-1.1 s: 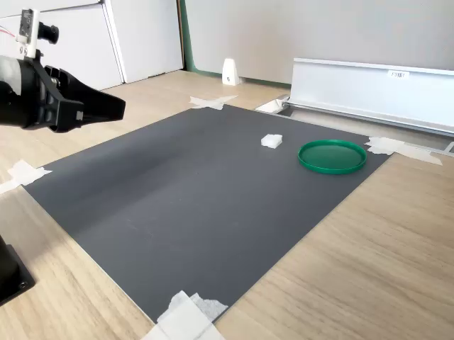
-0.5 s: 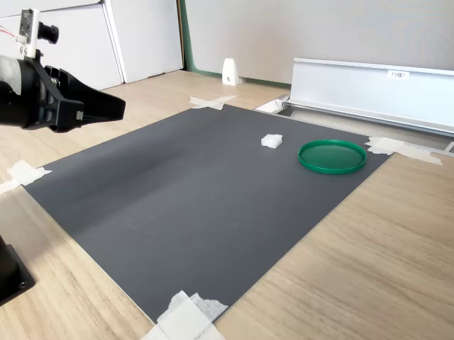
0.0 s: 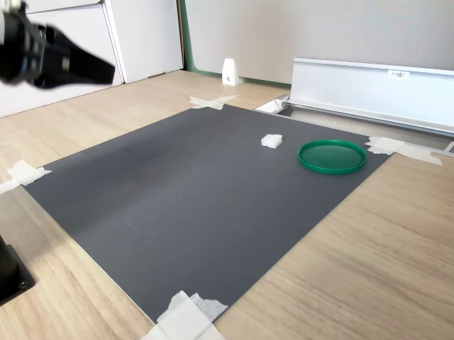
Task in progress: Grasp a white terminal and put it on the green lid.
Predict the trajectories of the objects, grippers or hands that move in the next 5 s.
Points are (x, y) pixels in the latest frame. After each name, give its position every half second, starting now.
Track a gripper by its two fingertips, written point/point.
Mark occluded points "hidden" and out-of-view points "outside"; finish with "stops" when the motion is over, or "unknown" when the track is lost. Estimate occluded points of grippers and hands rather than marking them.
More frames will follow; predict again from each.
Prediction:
white terminal block: (272, 141) (272, 141) (272, 141) (272, 141) (272, 141) (272, 141) (272, 141) (272, 141) (271, 140) (307, 95) (331, 86)
gripper: (108, 83)/(108, 83) outside outside (224, 19)/(236, 18) (218, 27)/(272, 21) (240, 83)/(290, 82) (250, 109)/(297, 113) (251, 132)/(296, 137) (259, 134)/(289, 138) (275, 98)/(294, 98) (331, 86)/(356, 83)

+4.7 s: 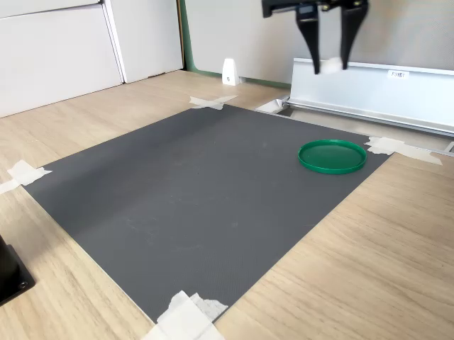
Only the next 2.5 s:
white terminal block: (331, 66) (332, 100) (333, 134) (333, 155) stops
gripper: (306, 63)/(329, 60) (331, 111)/(355, 109) (319, 140)/(340, 138) (313, 149)/(358, 145) outside outside

